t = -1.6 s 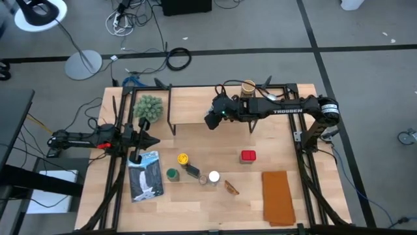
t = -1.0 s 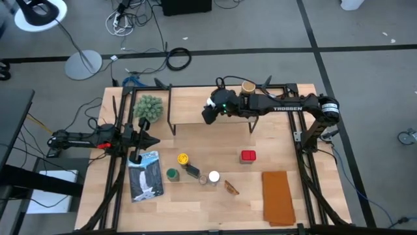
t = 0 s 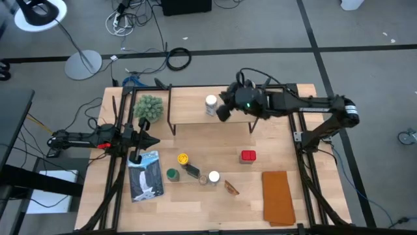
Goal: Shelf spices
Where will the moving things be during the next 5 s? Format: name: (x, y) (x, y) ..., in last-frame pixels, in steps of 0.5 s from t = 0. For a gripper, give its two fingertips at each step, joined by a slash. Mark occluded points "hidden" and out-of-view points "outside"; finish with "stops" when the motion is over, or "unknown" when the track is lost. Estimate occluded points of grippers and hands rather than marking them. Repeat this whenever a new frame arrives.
robot's left gripper: (160, 141)/(160, 142) (160, 141)/(160, 142) (160, 141)/(160, 142) (160, 141)/(160, 142) (160, 141)/(160, 142) (160, 139)/(160, 139) (168, 128)/(168, 128) (205, 132)/(205, 132) (220, 119)/(220, 119) (209, 109)/(209, 109) (200, 105)/(200, 105)
robot's right gripper: (220, 96)/(221, 94) (232, 121)/(233, 121) (224, 109)/(224, 109) (222, 105)/(222, 105) (225, 114)/(225, 114) (236, 129)/(236, 129) (247, 136)/(247, 136) stops

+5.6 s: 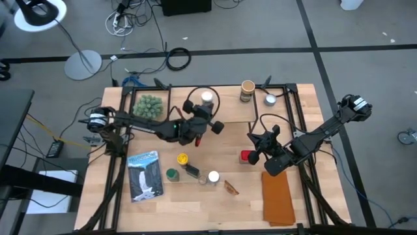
robot's left gripper: (213, 103)/(213, 103) (205, 105)/(205, 105) (201, 114)/(201, 114) (201, 134)/(201, 134) (202, 123)/(202, 123) (209, 112)/(209, 112) (207, 110)/(207, 110) (202, 108)/(202, 108) (201, 106)/(201, 106) (196, 103)/(196, 103) (184, 99)/(184, 99)
robot's right gripper: (248, 134)/(248, 134) (248, 134)/(248, 134) (246, 137)/(246, 137) (231, 137)/(231, 137) (213, 104)/(213, 104) (207, 84)/(207, 84) (207, 84)/(207, 84) (207, 89)/(207, 89) (208, 97)/(208, 97) (209, 103)/(209, 103) (212, 104)/(212, 104)

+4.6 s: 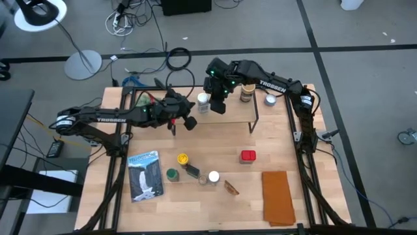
white-capped spice bottle: (203, 103) (203, 103) (203, 103) (203, 103) (201, 104) (195, 106) (188, 109) (184, 111) (182, 111) stops
robot's left gripper: (195, 103)/(195, 103) (179, 100)/(179, 100) (166, 106)/(166, 106) (166, 107)/(166, 107) (168, 110)/(168, 110) stops
robot's right gripper: (210, 104)/(210, 104) (212, 103)/(212, 103) (220, 98)/(220, 98) (250, 108)/(250, 108) (226, 112)/(226, 112) (209, 99)/(209, 99) (193, 102)/(193, 102) (189, 111)/(189, 111) (188, 111)/(188, 111) (187, 111)/(187, 111) (188, 108)/(188, 108)

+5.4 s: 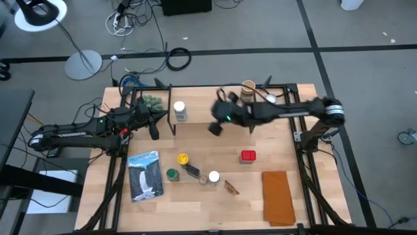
robot's left gripper: (168, 111)/(168, 111) (167, 111)/(167, 111) (168, 112)/(168, 112) (168, 112)/(168, 112) (167, 112)/(167, 112) (166, 112)/(166, 112) (165, 114)/(165, 114) (168, 122)/(168, 122) (176, 145)/(176, 145) (172, 159)/(172, 159) (169, 162)/(169, 162)
robot's right gripper: (212, 110)/(212, 110) (226, 129)/(226, 129) (194, 119)/(194, 119) (183, 113)/(183, 113) (180, 108)/(180, 108) (190, 103)/(190, 103) (226, 107)/(226, 107) (240, 140)/(240, 140) (229, 157)/(229, 157) (213, 168)/(213, 168) (203, 174)/(202, 166)

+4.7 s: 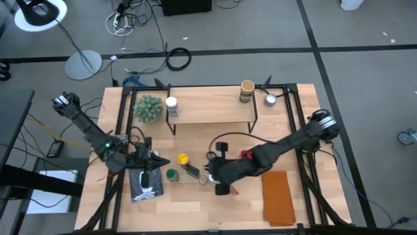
white-capped spice bottle: (214, 178) hidden hidden hidden hidden (214, 181) (215, 182) (212, 178) (212, 174) (213, 170) (214, 168)
robot's right gripper: (205, 168)/(205, 166) (208, 180)/(206, 168) (216, 184)/(211, 172) (215, 181)/(211, 173) (207, 174)/(211, 167) (208, 176)/(214, 171) (210, 176)/(216, 171) (206, 171)/(212, 166) (207, 164)/(213, 159) (205, 162)/(210, 157) (205, 162)/(212, 155)

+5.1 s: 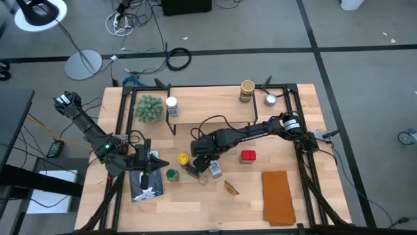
white-capped spice bottle: (214, 168) (214, 168) (216, 167) hidden hidden (203, 106) (207, 104) (211, 101) stops
robot's right gripper: (205, 161)/(213, 154) (204, 161)/(215, 153) (208, 164)/(217, 158) (205, 160)/(212, 155) (198, 128)/(205, 122) (199, 102)/(207, 99) (192, 99)/(201, 96) (187, 97)/(203, 90) (189, 93)/(202, 87) (197, 98)/(212, 92) (181, 133)/(195, 122)

